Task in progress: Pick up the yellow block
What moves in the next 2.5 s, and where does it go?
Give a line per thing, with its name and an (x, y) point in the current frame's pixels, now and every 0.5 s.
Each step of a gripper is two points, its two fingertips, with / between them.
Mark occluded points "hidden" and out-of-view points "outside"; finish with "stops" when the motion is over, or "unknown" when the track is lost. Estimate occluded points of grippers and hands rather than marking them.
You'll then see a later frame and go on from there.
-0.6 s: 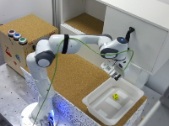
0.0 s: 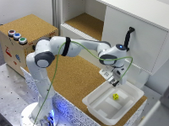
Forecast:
gripper: (118, 83)/(111, 77) (117, 93)/(110, 86) (117, 95)/(110, 88) (115, 98)/(109, 91) (116, 98)/(111, 91) (117, 97)/(112, 89)

